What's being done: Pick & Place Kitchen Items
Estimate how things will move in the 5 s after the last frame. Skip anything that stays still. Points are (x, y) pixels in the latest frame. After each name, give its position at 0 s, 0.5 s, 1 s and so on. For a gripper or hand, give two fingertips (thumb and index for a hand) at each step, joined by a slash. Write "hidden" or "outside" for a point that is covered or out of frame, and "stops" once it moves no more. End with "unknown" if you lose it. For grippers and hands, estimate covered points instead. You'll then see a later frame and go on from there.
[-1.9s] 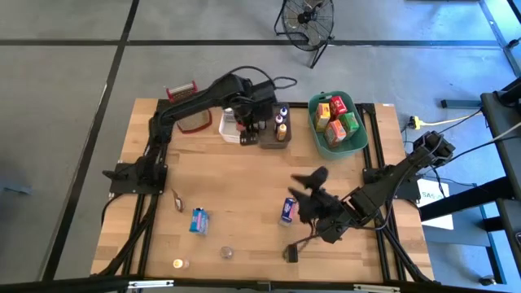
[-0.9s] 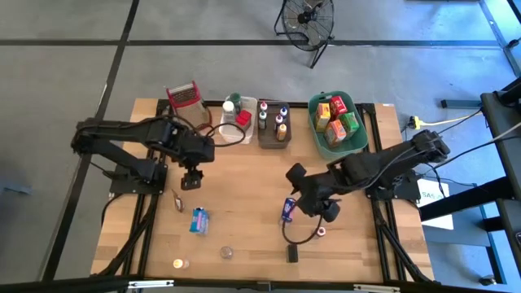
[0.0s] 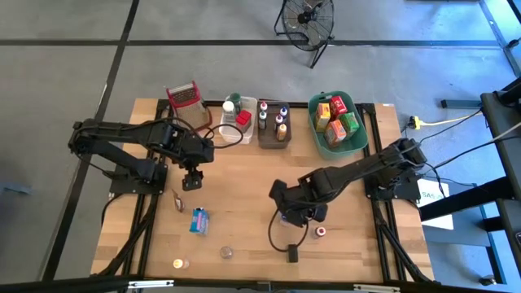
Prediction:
dark blue juice box: (288, 211) (288, 211) hidden hidden hidden hidden hidden (305, 147) (325, 129) stops
robot's right gripper: (296, 210)/(283, 203) (296, 212)/(283, 206) (294, 214)/(281, 207) (291, 212)/(279, 206) (291, 211)/(280, 203) (289, 203)/(284, 199) (295, 177)/(292, 172) (313, 147)/(314, 141) (331, 132)/(334, 128) stops

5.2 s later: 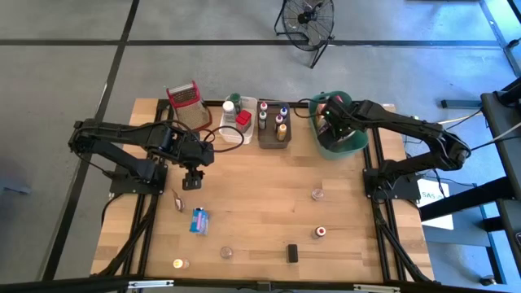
robot's left gripper: (203, 158)/(204, 174) (203, 158)/(204, 174) (203, 158)/(204, 174) (202, 160)/(202, 175) (184, 172)/(183, 187) (180, 183)/(175, 199) (180, 191)/(170, 205) (179, 191)/(172, 205) (167, 189)/(160, 203) (176, 186)/(169, 199) (176, 190)/(167, 203)
robot's right gripper: (331, 134)/(335, 131) (331, 136)/(336, 132) (329, 135)/(339, 127) (323, 127)/(334, 117) (313, 137)/(320, 124) (301, 156)/(305, 142) (296, 162)/(300, 148) stops

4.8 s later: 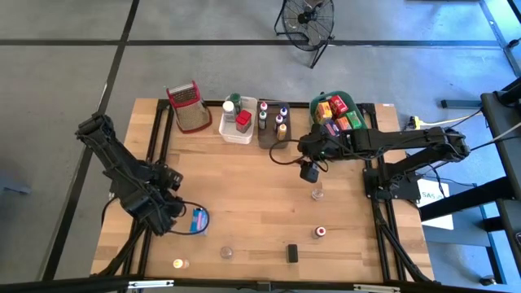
orange-brown spice packet: (177, 201) (177, 201) hidden hidden hidden (199, 168) (225, 134) (243, 130) (240, 126) stops
robot's left gripper: (176, 187)/(168, 201) (176, 190)/(167, 202) (178, 194)/(170, 203) (171, 194)/(170, 196) (175, 190)/(175, 190) (190, 163)/(190, 163) (229, 127)/(229, 127) (237, 126)/(237, 126) (229, 123)/(229, 123) (230, 117)/(230, 117) (239, 112)/(239, 112)
robot's right gripper: (294, 161)/(298, 147) (294, 161)/(298, 147) (294, 161)/(298, 147) (294, 161)/(298, 147) (294, 161)/(298, 147) (292, 164)/(295, 150) (281, 164)/(281, 148) (285, 175)/(283, 159) stops

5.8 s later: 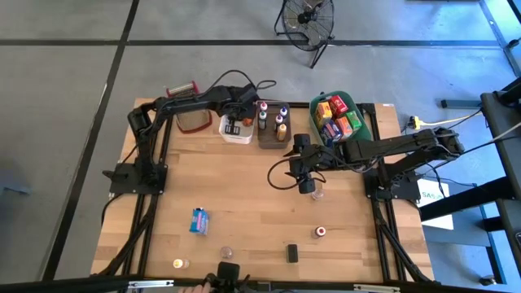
human hand: (208, 284)/(199, 286) (210, 284)/(204, 283) (212, 285)/(208, 280) (214, 285)/(211, 278) (217, 284)/(212, 278) (217, 288)/(214, 284) outside outside outside outside outside
robot's left gripper: (239, 114)/(239, 114) (239, 113)/(239, 113) (240, 117)/(240, 117) (239, 118)/(239, 119) (241, 118)/(240, 124) (239, 109)/(237, 116) (246, 110)/(244, 117) (232, 126)/(234, 135) (216, 154)/(218, 162) (218, 156)/(220, 164) (218, 162)/(220, 171)
robot's right gripper: (285, 173)/(284, 157) (285, 174)/(284, 158) (285, 174)/(284, 159) (286, 174)/(284, 159) (286, 174)/(284, 159) (286, 174)/(284, 159) (286, 174)/(284, 159) (286, 189)/(281, 173) (303, 205)/(292, 195) (303, 218)/(290, 212) (304, 234)/(288, 231)

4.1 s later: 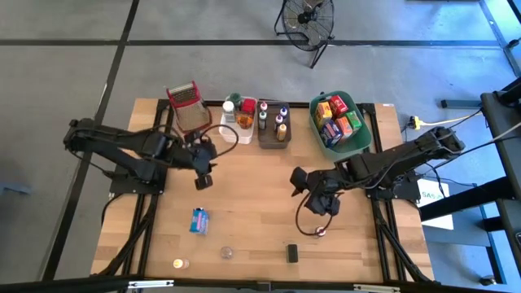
robot's left gripper: (214, 156)/(216, 164) (218, 157)/(221, 165) (218, 164)/(220, 172) (217, 168)/(219, 176) (216, 169)/(218, 177) (216, 169)/(217, 177) (217, 167)/(218, 176) (219, 159)/(220, 167) stops
robot's right gripper: (304, 206)/(292, 196) (304, 221)/(289, 215) (306, 237)/(290, 234) (305, 237)/(297, 221) (314, 235)/(314, 218) (321, 238)/(321, 221) (336, 232)/(336, 215) (323, 240)/(324, 224) stops

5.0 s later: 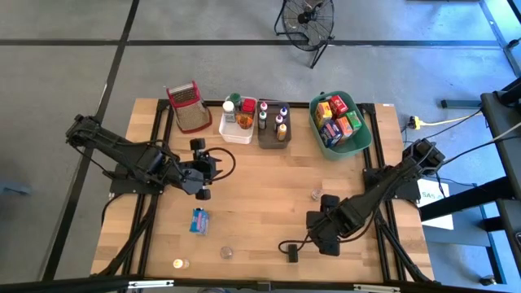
robot's left gripper: (222, 161)/(222, 170) (222, 162)/(222, 171) (222, 163)/(222, 172) (221, 162)/(222, 171) (221, 162)/(222, 171) (220, 162)/(221, 171) (219, 171)/(220, 179) (214, 176)/(216, 184) (213, 175)/(215, 183) (210, 172)/(213, 180) (209, 171)/(212, 179)
robot's right gripper: (322, 236)/(322, 221) (318, 239)/(319, 223) (319, 237)/(320, 222) (319, 237)/(320, 222) (317, 231)/(318, 219) (319, 221)/(320, 213) (298, 188)/(296, 180) (287, 144)/(286, 136) (281, 138)/(280, 131) (283, 137)/(283, 130) (286, 140)/(286, 133)

